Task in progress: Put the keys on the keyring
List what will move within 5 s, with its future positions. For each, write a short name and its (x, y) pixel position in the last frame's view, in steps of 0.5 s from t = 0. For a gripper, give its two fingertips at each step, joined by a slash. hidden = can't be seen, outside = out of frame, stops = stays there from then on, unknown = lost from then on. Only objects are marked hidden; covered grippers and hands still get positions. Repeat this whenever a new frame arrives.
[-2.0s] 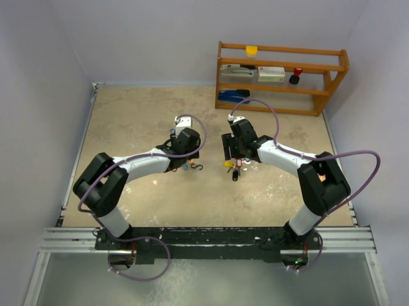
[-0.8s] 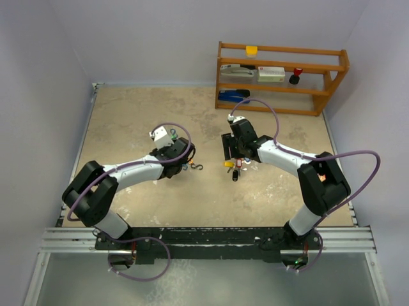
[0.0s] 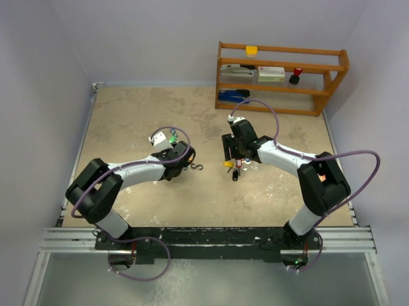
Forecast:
teal S-shaped carabiner: (184, 165) hidden hidden hidden hidden (213, 150) (220, 146) stops
robot's left gripper: (169, 166)/(180, 159) (169, 168)/(179, 162) (168, 168)/(177, 163) (169, 167)/(175, 163) (173, 164)/(174, 164) (172, 165)/(173, 165) (170, 158)/(171, 157) (172, 161)/(176, 159) (169, 159)/(183, 153) stops
robot's right gripper: (226, 156)/(239, 153) (226, 156)/(239, 153) (226, 156)/(239, 154) (226, 157)/(240, 155) (226, 158)/(240, 155) (226, 158)/(240, 155) (226, 157)/(240, 155) (226, 156)/(240, 153) (227, 153)/(241, 151) (231, 151)/(248, 149) (245, 153)/(262, 154)

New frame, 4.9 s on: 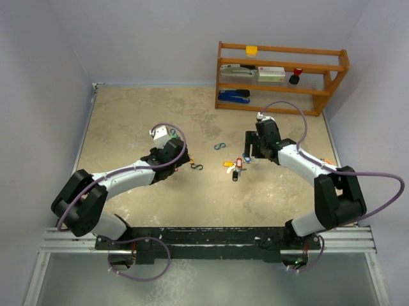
key with yellow tag: (229, 166) (229, 166) (229, 166) (229, 166) (229, 166) (229, 166) (231, 162) (235, 155) stops
robot's right gripper: (246, 153)/(263, 153) (242, 156)/(256, 157) (235, 158)/(245, 158) (232, 160)/(239, 160) (232, 162)/(238, 162) (232, 162)/(236, 162) (234, 162)/(234, 162) (234, 149)/(234, 149) stops

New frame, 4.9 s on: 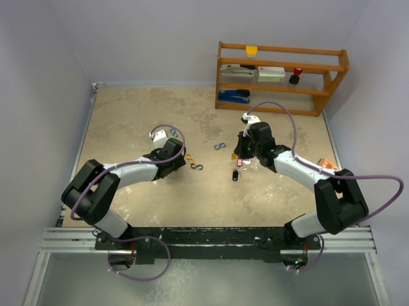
red S-shaped carabiner: (175, 167) (175, 167) (175, 167) (175, 167) hidden hidden hidden hidden hidden (196, 154) (206, 155)
key with yellow tag: (235, 156) (234, 157) (234, 158) (234, 159) (234, 159) (235, 159) (234, 159) (234, 158) (227, 160) (217, 162) (213, 162)
robot's left gripper: (170, 164)/(180, 160) (173, 163)/(180, 160) (172, 162)/(179, 160) (173, 163)/(180, 161) (173, 164)/(180, 162) (174, 164)/(178, 163) (175, 164)/(177, 164) (174, 162)/(176, 161) (181, 156)/(183, 156) (195, 154)/(197, 154) (206, 155)/(207, 155)
robot's right gripper: (235, 151)/(235, 151) (235, 151)/(235, 151) (236, 153)/(236, 153) (236, 153)/(236, 153) (236, 153)/(236, 153) (236, 153)/(236, 153) (236, 153)/(236, 153) (236, 153)/(236, 153) (226, 155)/(226, 155) (218, 157)/(218, 157) (213, 158)/(213, 158)

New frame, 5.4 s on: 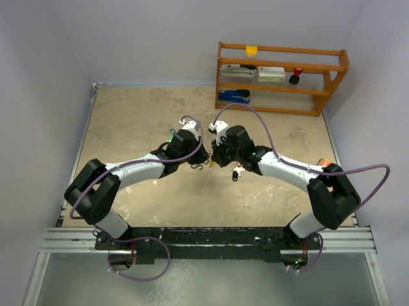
red S-shaped carabiner: (207, 157) (208, 158) (208, 158) (209, 159) (210, 159) (210, 160) (209, 156) (192, 141) (175, 139) (160, 143) (159, 139)
key with yellow tag: (212, 163) (212, 164) (212, 164) (212, 163) (212, 163) (211, 163) (208, 160) (192, 147) hidden hidden hidden
robot's left gripper: (207, 156)/(209, 156) (208, 157)/(210, 157) (209, 159)/(210, 159) (208, 160)/(210, 161) (208, 161)/(210, 161) (209, 163)/(211, 163) (209, 156)/(210, 156) (191, 141)/(193, 141) (172, 141)/(173, 140) (157, 142)/(159, 141) (156, 136)/(157, 135)
robot's right gripper: (212, 159)/(212, 159) (212, 160)/(212, 160) (213, 159)/(213, 159) (213, 158)/(213, 158) (214, 158)/(214, 158) (214, 158)/(217, 155) (219, 149)/(230, 145) (223, 148)/(235, 144) (224, 151)/(236, 147) stops

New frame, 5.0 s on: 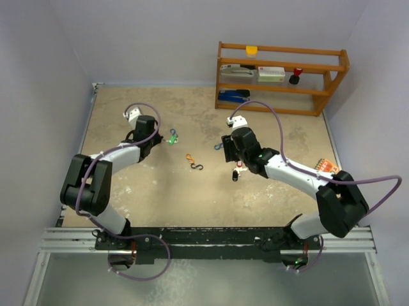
robot's left gripper: (156, 136)/(157, 135) (157, 135)/(159, 134) (154, 133)/(158, 131) (150, 133)/(159, 127) (163, 141)/(176, 136) (176, 151)/(191, 148) (180, 159)/(195, 156) (181, 161)/(194, 159) (183, 160)/(195, 158) (186, 159)/(196, 156) (189, 157)/(197, 155)
robot's right gripper: (226, 152)/(238, 148) (226, 152)/(238, 148) (226, 152)/(238, 148) (226, 152)/(238, 149) (227, 155)/(240, 151) (226, 153)/(238, 150) (226, 153)/(239, 149) (228, 153)/(241, 149) (231, 152)/(244, 149) (236, 152)/(249, 149) (235, 152)/(249, 150)

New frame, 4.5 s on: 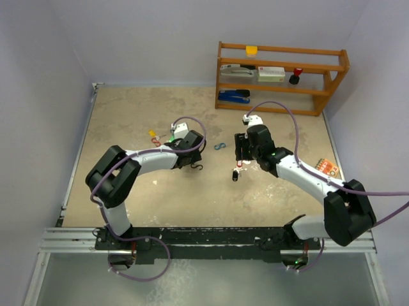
teal S-shaped carabiner: (220, 146) (220, 146) (220, 146) (220, 146) (227, 143) (230, 140) (230, 140) hidden hidden hidden hidden
orange S-shaped carabiner: hidden hidden hidden (193, 159) (223, 153) (236, 154) (236, 154) (236, 154) (236, 154) (236, 154) hidden
robot's left gripper: (186, 159)/(196, 156) (189, 157)/(197, 155) (190, 157)/(196, 155) (194, 155)/(194, 155) (193, 156)/(194, 156) (192, 154)/(194, 153) (185, 152)/(202, 148) (183, 154)/(199, 150) stops
robot's right gripper: (236, 152)/(249, 149) (235, 152)/(249, 150) (236, 152)/(249, 150) (236, 152)/(249, 150) (236, 152)/(249, 150) (237, 153)/(250, 151) (233, 151)/(246, 149) (231, 154)/(242, 152) (229, 155)/(240, 154) stops

